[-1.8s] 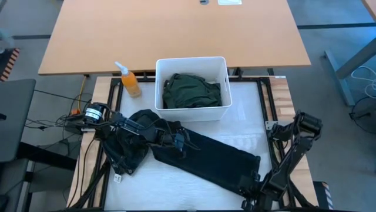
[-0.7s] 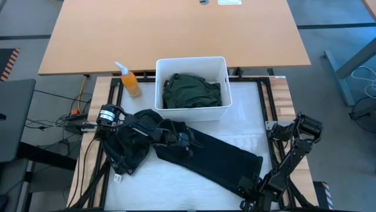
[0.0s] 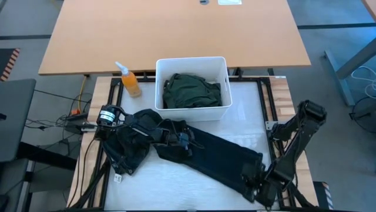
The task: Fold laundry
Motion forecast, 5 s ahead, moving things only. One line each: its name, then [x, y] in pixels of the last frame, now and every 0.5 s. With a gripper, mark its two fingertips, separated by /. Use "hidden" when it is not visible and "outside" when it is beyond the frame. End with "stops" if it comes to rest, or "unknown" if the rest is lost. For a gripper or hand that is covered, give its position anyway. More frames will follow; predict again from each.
dark blue jeans: [181, 150] [179, 154] [179, 156] [179, 158] [179, 158] [178, 157] [177, 156] [176, 151] [186, 149] [191, 154] [195, 162]
robot's left gripper: [192, 139]/[192, 139] [191, 148]/[191, 148] [189, 154]/[189, 154] [190, 154]/[190, 154] [189, 152]/[189, 152] [185, 149]/[185, 149] [184, 147]/[184, 147] [187, 142]/[187, 142] [189, 150]/[189, 151] [222, 177]/[222, 177] [234, 181]/[234, 182]
robot's right gripper: [242, 183]/[242, 183] [250, 169]/[251, 168] [252, 172]/[253, 172] [254, 183]/[256, 182] [253, 186]/[262, 182] [249, 185]/[258, 180] [243, 178]/[250, 174] [244, 171]/[245, 171] [259, 163]/[260, 161] [255, 143]/[254, 142] [250, 119]/[250, 117]

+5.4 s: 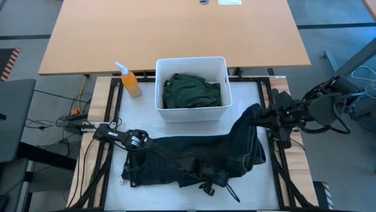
dark blue jeans: [195, 156] [196, 154] [197, 154] [197, 154] [197, 155] [199, 161] [191, 161] [182, 160] [178, 160] [176, 160] [173, 160]
robot's left gripper: [227, 176]/[227, 176] [240, 175]/[240, 175] [239, 190]/[239, 190] [210, 171]/[210, 171] [195, 168]/[195, 168] [203, 182]/[203, 182] [174, 160]/[174, 160] [151, 151]/[151, 151] [143, 136]/[143, 136] [138, 117]/[138, 117] [139, 113]/[139, 113]
robot's right gripper: [250, 121]/[250, 119] [251, 120]/[251, 118] [253, 124]/[252, 122] [254, 122]/[253, 120] [254, 123]/[253, 121] [249, 123]/[248, 121] [235, 139]/[234, 137] [192, 148]/[191, 146] [146, 150]/[146, 149] [132, 144]/[132, 143] [137, 144]/[138, 136]

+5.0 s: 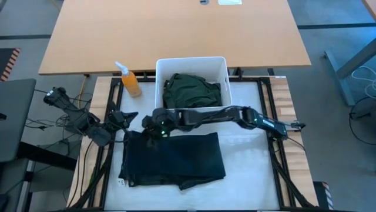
dark blue jeans: [173, 160] [173, 160] [172, 161] [169, 163] [170, 163] [171, 163] [172, 164] [167, 168] [167, 168] [168, 163] [168, 163]
robot's left gripper: [139, 113]/[139, 113] [146, 151]/[146, 151] [145, 169]/[145, 169] [134, 181]/[134, 181] [145, 177]/[145, 177] [135, 179]/[135, 179] [129, 179]/[129, 179] [139, 177]/[139, 177] [134, 154]/[134, 154] [136, 151]/[136, 151] [153, 166]/[153, 166]
robot's right gripper: [137, 144]/[138, 136] [192, 155]/[193, 143] [200, 163]/[203, 154] [209, 161]/[213, 153] [204, 156]/[208, 146] [198, 143]/[203, 137] [210, 135]/[215, 131] [201, 162]/[202, 156] [203, 179]/[204, 174] [212, 167]/[213, 161] [197, 174]/[197, 167]

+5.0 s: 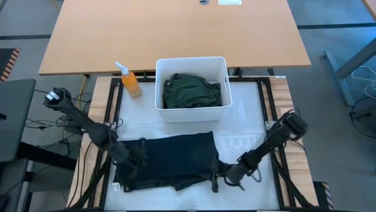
dark blue jeans: [168, 163] [170, 164] [172, 163] [176, 163] [179, 164] [186, 162] [189, 161] [188, 159] [186, 154] [193, 147] [193, 147]
robot's left gripper: [153, 166]/[153, 166] [147, 182]/[147, 182] [151, 182]/[151, 182] [153, 181]/[153, 181] [151, 180]/[151, 180] [161, 181]/[161, 181] [164, 176]/[164, 176] [156, 178]/[156, 178] [152, 169]/[152, 169] [154, 170]/[154, 170] [153, 176]/[153, 176]
robot's right gripper: [197, 174]/[197, 167] [201, 174]/[202, 168] [210, 174]/[211, 167] [189, 166]/[190, 159] [190, 156]/[192, 151] [213, 150]/[217, 146] [209, 150]/[213, 145] [193, 164]/[195, 159] [191, 157]/[194, 152] [195, 148]/[198, 143] [194, 149]/[197, 144]

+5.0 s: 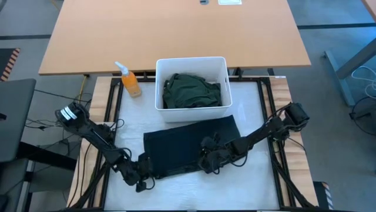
dark blue jeans: [193, 147] [193, 147] [193, 148] [193, 149] [193, 150] [193, 150] [192, 151] [187, 154] [192, 159] [198, 165] [194, 164]
robot's left gripper: [153, 176]/[153, 176] [153, 174]/[153, 174] [158, 140]/[158, 140] [157, 143]/[157, 143] [157, 149]/[157, 149] [159, 150]/[159, 150] [160, 152]/[160, 152] [172, 164]/[172, 164] [192, 171]/[192, 171] [212, 173]/[212, 173] [172, 165]/[172, 165]
robot's right gripper: [194, 149]/[197, 144] [194, 152]/[197, 147] [201, 150]/[204, 145] [233, 140]/[239, 137] [232, 141]/[239, 138] [233, 138]/[239, 133] [229, 136]/[235, 132] [224, 141]/[224, 141] [218, 149]/[218, 148] [199, 159]/[199, 157] [192, 155]/[193, 154]

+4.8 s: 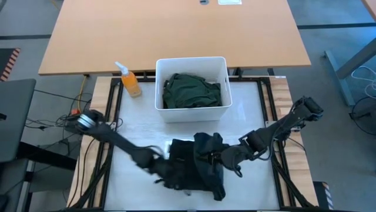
dark blue jeans: [196, 165] [192, 163] [189, 162] [189, 161] [195, 163] [200, 165] [201, 165] [201, 165] [200, 165] [195, 161] [191, 156]
robot's left gripper: [183, 166]/[183, 166] [166, 163]/[166, 163] [169, 164]/[169, 164] [169, 164]/[169, 164] [181, 174]/[181, 174] [172, 175]/[172, 175] [182, 154]/[182, 154] [181, 159]/[181, 159] [176, 157]/[176, 157] [170, 157]/[170, 157] [169, 154]/[169, 154]
robot's right gripper: [197, 158]/[197, 157] [177, 153]/[178, 152] [166, 153]/[168, 149] [177, 168]/[178, 158] [186, 173]/[188, 165] [187, 181]/[189, 174] [189, 184]/[190, 176] [183, 182]/[184, 174] [180, 192]/[180, 186] [185, 189]/[185, 184] [188, 181]/[188, 175]

